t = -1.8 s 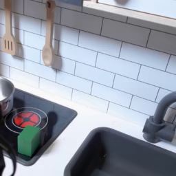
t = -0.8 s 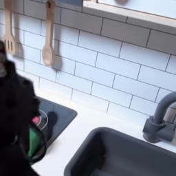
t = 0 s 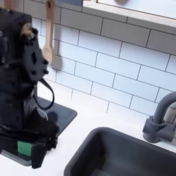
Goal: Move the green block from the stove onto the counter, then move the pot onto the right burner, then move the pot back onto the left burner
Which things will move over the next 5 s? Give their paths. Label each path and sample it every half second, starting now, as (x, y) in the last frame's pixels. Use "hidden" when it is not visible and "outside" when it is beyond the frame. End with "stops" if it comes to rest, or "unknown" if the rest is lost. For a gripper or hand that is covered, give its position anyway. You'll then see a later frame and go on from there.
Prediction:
green block: (29, 141) (29, 141) (29, 141) (29, 141) (29, 141) (28, 141) (27, 141) (26, 141) (26, 141) (25, 141) (24, 141)
gripper: (16, 153) (21, 149) (17, 141) (10, 134) (16, 134) (28, 139) (27, 131) (20, 130) (20, 134) (23, 138) (23, 138)

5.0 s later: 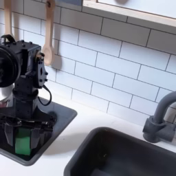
green block: (24, 141) (24, 140) (27, 138) (40, 139) (48, 141) (55, 144) (56, 145) stops
gripper: (23, 138) (23, 138) (27, 136) (40, 137) (49, 139) (55, 144) (55, 149) (54, 148) (49, 131) (32, 118) (14, 112)

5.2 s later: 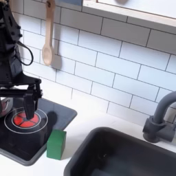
gripper: (13, 108) (5, 95) outside outside outside outside outside outside outside outside outside

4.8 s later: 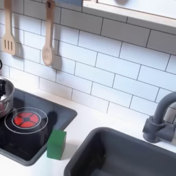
steel pot: (4, 97) (5, 97) (8, 101) (11, 105) (16, 110) (23, 114) (28, 116) stops
gripper: outside outside outside (3, 107) (16, 112) (26, 117) (32, 120) (32, 120) (33, 118) (35, 103) (30, 90)

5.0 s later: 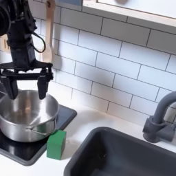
gripper: (30, 90) (13, 84) outside outside outside outside outside outside outside outside (6, 92)

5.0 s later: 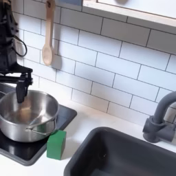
steel pot: (28, 116) (28, 116) (28, 116) (28, 116) (28, 116) (28, 116) (24, 115) (19, 112) (13, 108) (9, 104) (7, 101)
gripper: (6, 92) (18, 97) (29, 99) (30, 106) (28, 108) (22, 106) (15, 103) (7, 100) outside outside outside

